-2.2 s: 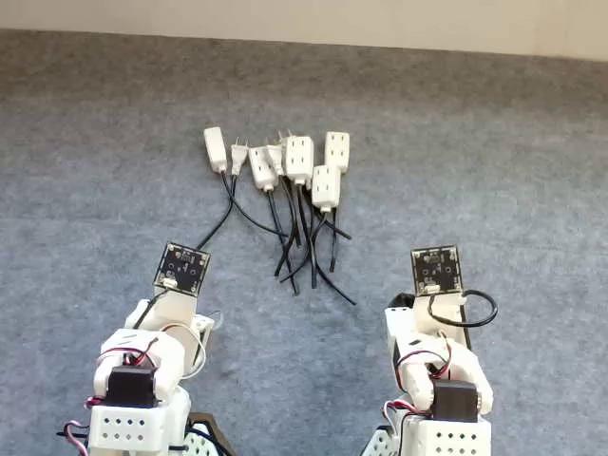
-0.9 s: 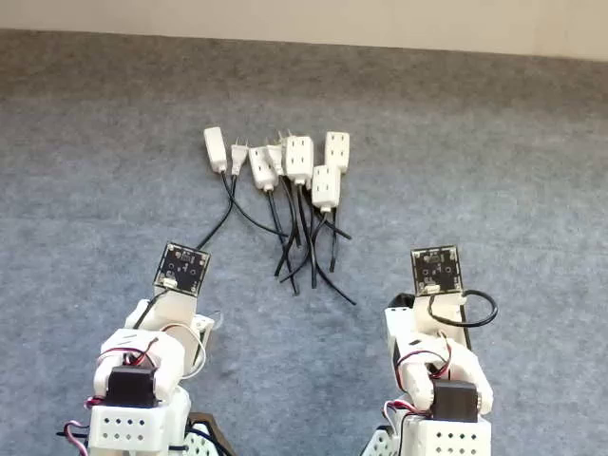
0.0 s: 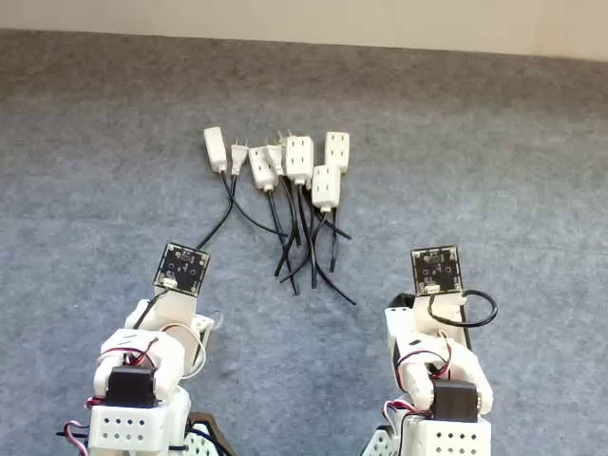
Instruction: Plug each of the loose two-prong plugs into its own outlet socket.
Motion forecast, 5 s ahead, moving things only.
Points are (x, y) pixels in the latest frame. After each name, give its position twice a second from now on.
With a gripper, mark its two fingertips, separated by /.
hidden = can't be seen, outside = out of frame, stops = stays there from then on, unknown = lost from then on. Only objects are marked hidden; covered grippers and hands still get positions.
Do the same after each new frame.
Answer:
white outlet socket with black cord: (216, 150) (216, 150) (216, 150) (216, 150) (216, 150) (216, 150) (216, 150) (216, 150) (210, 151) (198, 155) hidden
white two-prong plug with black cord: (238, 159) (238, 159) (238, 159) (238, 159) (238, 159) (238, 159) (238, 159) (238, 159) (232, 156) (217, 149) hidden
left gripper: (177, 300)/(221, 312) (177, 300)/(221, 312) (195, 306)/(238, 329) (194, 304)/(240, 325) (101, 256)/(141, 252) (55, 217)/(113, 211) (140, 168)/(186, 177) (191, 172)/(239, 180) (193, 174)/(228, 178) (192, 174)/(206, 177) (217, 190)/(231, 198)
right gripper: (403, 295)/(418, 295) (403, 295)/(418, 295) (399, 295)/(414, 295) (416, 304)/(428, 303) stops

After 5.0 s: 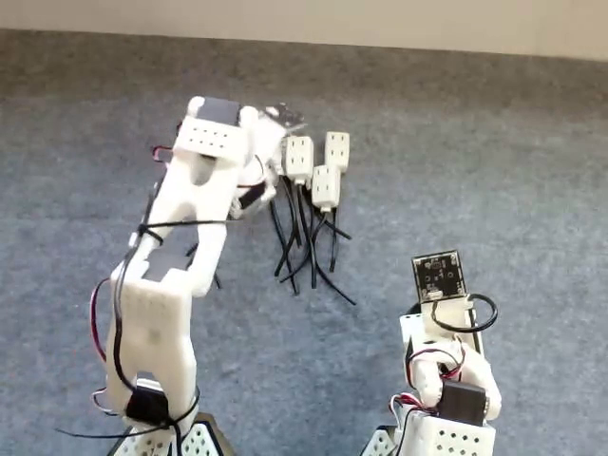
white outlet socket with black cord: hidden hidden (251, 321) hidden (247, 329) (254, 340) stops
left gripper: (217, 190)/(231, 198) (228, 237)/(241, 248) (220, 322)/(227, 336) (205, 338)/(209, 354) (231, 323)/(238, 339) (234, 318)/(249, 344) (213, 261)/(236, 281) (191, 203)/(223, 219) (198, 189)/(225, 201) (211, 185)/(230, 194) (224, 180)/(236, 187)

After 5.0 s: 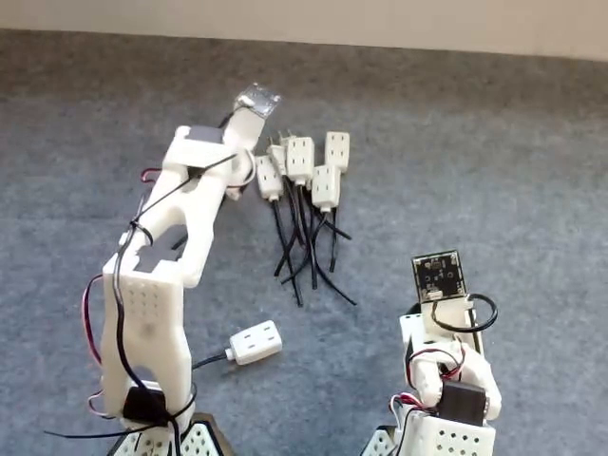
white two-prong plug with black cord: (233, 166) (231, 163) hidden hidden (360, 352) stops
left gripper: (224, 180)/(236, 187) (220, 173)/(232, 180) (320, 264)/(327, 275) (345, 337)/(347, 349) (315, 262)/(333, 284) (216, 231)/(254, 243) (148, 285)/(189, 288) (144, 303)/(182, 305) stops
right gripper: (420, 305)/(432, 304) (430, 306)/(443, 306) (508, 351)/(520, 355) (521, 352)/(532, 358) (510, 343)/(522, 348) (480, 313)/(495, 315) (388, 316)/(412, 302) (355, 359)/(369, 331) (355, 368)/(363, 339) (357, 368)/(363, 340) (357, 366)/(359, 343)

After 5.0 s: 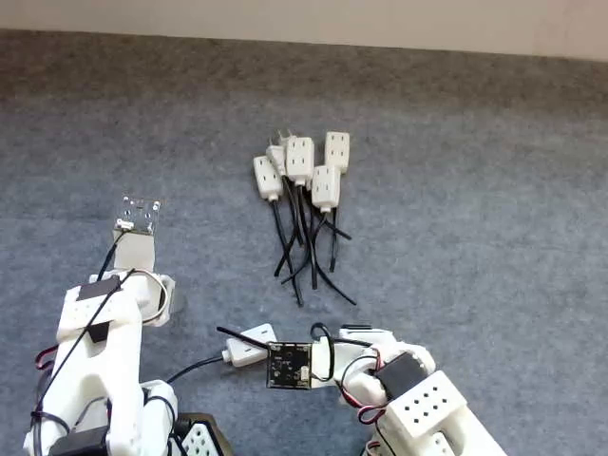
white two-prong plug with black cord: (360, 352) (358, 357) hidden hidden (334, 226) (310, 220) (283, 232) (260, 258) (258, 273) (293, 271) (293, 271)
left gripper: (144, 304)/(182, 306) (144, 304)/(182, 306) (146, 302)/(183, 305) (142, 262)/(186, 268) (143, 210)/(197, 219) (169, 238)/(225, 255) (200, 273)/(262, 304) (200, 264)/(266, 296) (190, 255)/(257, 288) (172, 246)/(247, 270) (156, 242)/(227, 258)
right gripper: (357, 366)/(359, 343) (356, 364)/(357, 351) (354, 335)/(361, 324) (347, 285)/(359, 278) (328, 230)/(342, 227) (303, 223)/(316, 219) (276, 235)/(289, 231) (253, 262)/(266, 256) (253, 277)/(263, 266) (287, 276)/(297, 265) (287, 276)/(298, 265)

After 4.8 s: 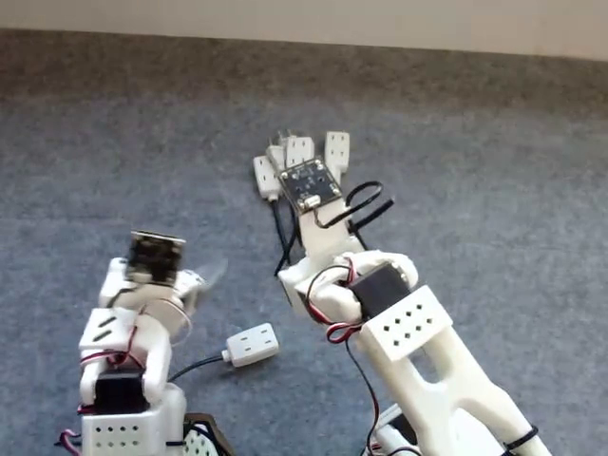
white two-prong plug with black cord: (298, 269) (286, 274) (277, 261) (265, 274) (280, 307) (293, 324) (293, 323) (293, 322) (293, 322) (293, 322) (277, 290)
left gripper: (156, 242)/(227, 260) (156, 242)/(226, 256) (198, 260)/(258, 284) (199, 260)/(257, 285) (186, 252)/(246, 271) (172, 246)/(235, 259) (163, 244)/(227, 255) (155, 241)/(219, 252) (155, 241)/(219, 252) (156, 241)/(219, 252) (150, 239)/(217, 248)
right gripper: (292, 275)/(302, 263) (280, 279)/(291, 268) (271, 267)/(282, 256) (262, 282)/(273, 268) (276, 291)/(295, 272) (289, 303)/(312, 281) (291, 320)/(312, 297) (293, 337)/(312, 313) (293, 334)/(307, 316) (293, 331)/(303, 319) (276, 299)/(285, 287)

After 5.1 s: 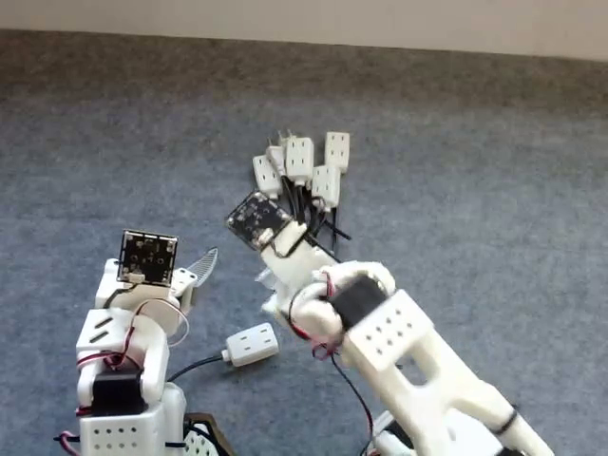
left gripper: (149, 238)/(217, 247) (167, 230)/(242, 258) (172, 238)/(247, 264) (172, 245)/(246, 267) (148, 243)/(219, 260) (124, 242)/(193, 252) (120, 241)/(199, 252) (96, 246)/(173, 247) (52, 253)/(130, 236) stops
right gripper: (272, 291)/(281, 279) (267, 297)/(276, 286) (265, 296)/(274, 285) (263, 298)/(272, 286) (261, 308)/(268, 296) (259, 319)/(264, 306) (257, 326)/(256, 313) (259, 332)/(255, 318) (261, 340)/(257, 327) (259, 336)/(256, 323) (265, 342)/(261, 329)

